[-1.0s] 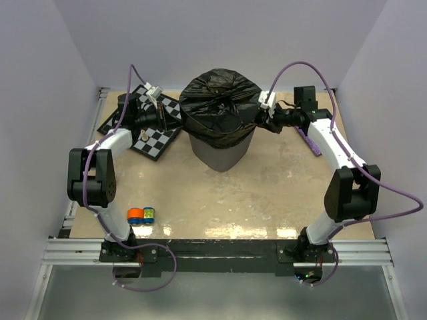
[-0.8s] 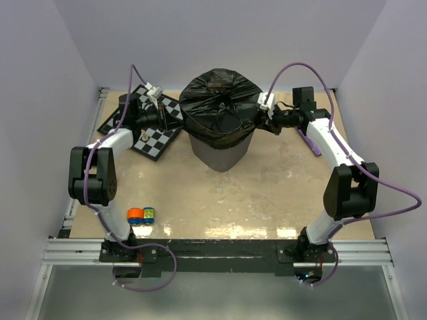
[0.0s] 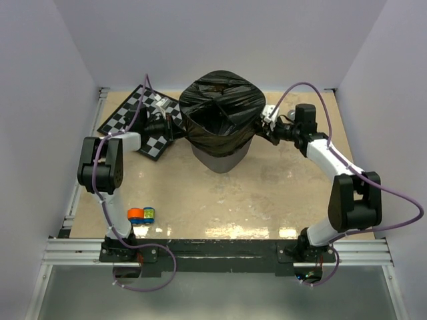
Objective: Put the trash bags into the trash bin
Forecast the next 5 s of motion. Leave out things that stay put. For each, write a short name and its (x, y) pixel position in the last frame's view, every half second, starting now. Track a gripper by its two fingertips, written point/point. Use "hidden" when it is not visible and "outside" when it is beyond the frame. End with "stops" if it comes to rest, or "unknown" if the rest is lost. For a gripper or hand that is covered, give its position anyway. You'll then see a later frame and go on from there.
black trash bag: (221, 113) (222, 118) (222, 119) (222, 120) (220, 121) (219, 121) (217, 121) (216, 120) (216, 117) (219, 114) (220, 114)
robot's left gripper: (189, 135)/(189, 135) (190, 136)/(190, 136) (190, 139)/(190, 139) (186, 144)/(186, 144) (176, 151)/(180, 152) (158, 119)/(172, 125) (152, 120)/(167, 125) (153, 124)/(168, 129) (157, 127)/(171, 132) stops
robot's right gripper: (256, 134)/(256, 134) (255, 140)/(255, 140) (256, 143)/(256, 143) (260, 144)/(260, 144) (268, 156)/(272, 154) (274, 73)/(290, 59) (209, 110)/(214, 91) (215, 129)/(218, 115) (219, 141)/(221, 130) (223, 146)/(225, 135) (224, 147)/(226, 137)

